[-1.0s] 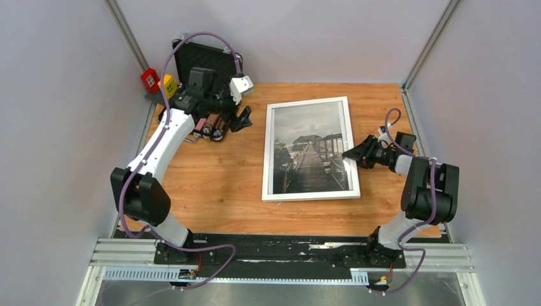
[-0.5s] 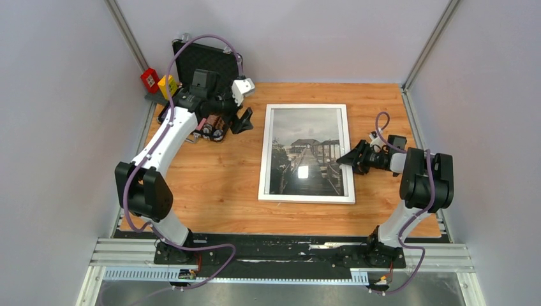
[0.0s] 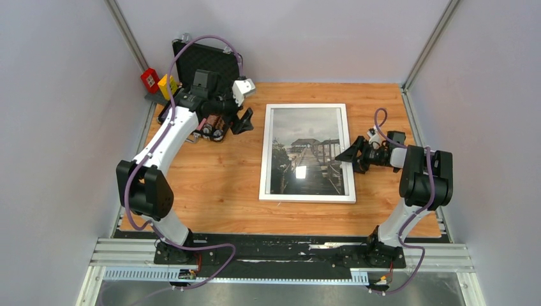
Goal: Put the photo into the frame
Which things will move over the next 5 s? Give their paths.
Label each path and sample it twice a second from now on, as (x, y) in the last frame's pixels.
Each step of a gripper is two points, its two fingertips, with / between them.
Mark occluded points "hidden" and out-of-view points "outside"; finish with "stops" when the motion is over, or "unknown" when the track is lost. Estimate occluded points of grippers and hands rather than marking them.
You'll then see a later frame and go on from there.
robot's left gripper: (243, 109)/(253, 128) (238, 118)/(250, 135) (229, 120)/(245, 134) (218, 126)/(237, 137) (197, 122)/(220, 129) (182, 118)/(208, 123) (169, 119)/(198, 123) (186, 135)/(211, 142) (183, 136)/(209, 142) stops
robot's right gripper: (336, 158)/(342, 165) (337, 159)/(345, 166) (342, 158)/(353, 164) (352, 138)/(366, 142) (366, 122)/(390, 123) (372, 127)/(399, 129) (379, 135)/(408, 139) (371, 140)/(399, 142) (369, 142)/(397, 143) stops

